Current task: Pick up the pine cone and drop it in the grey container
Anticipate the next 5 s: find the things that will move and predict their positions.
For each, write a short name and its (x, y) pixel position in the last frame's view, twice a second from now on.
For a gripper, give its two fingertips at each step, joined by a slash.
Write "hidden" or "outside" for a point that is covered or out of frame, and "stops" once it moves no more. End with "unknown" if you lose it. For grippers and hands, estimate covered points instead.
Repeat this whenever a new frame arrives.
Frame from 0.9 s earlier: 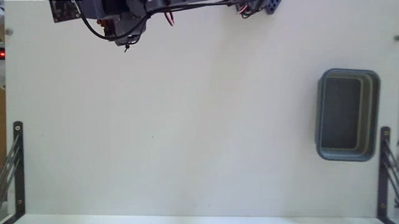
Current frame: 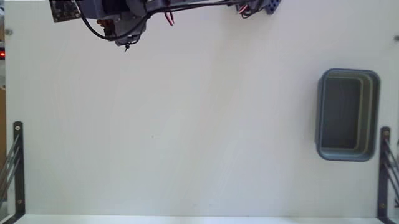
brown pine cone: (112, 24) (112, 24) hidden hidden hidden (289, 142) (326, 128) (344, 118) (338, 124) (335, 138) (335, 137)
gripper: (109, 22)/(123, 21) (109, 22)/(123, 21) (116, 43)/(130, 40) (150, 95)/(160, 87) (216, 141)/(221, 129) (291, 148)/(289, 135) (347, 132)/(340, 120) (367, 122)/(358, 110) (369, 119)/(332, 74) stops

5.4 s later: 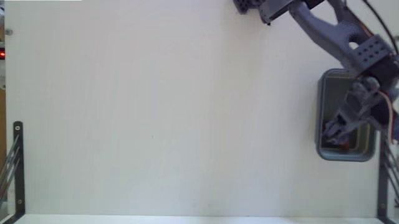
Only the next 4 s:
gripper: (369, 119)/(331, 73) (349, 121)/(318, 72) (323, 117)/(300, 65) (297, 108)/(284, 55) (279, 98)/(274, 47) (270, 93)/(269, 42) stops

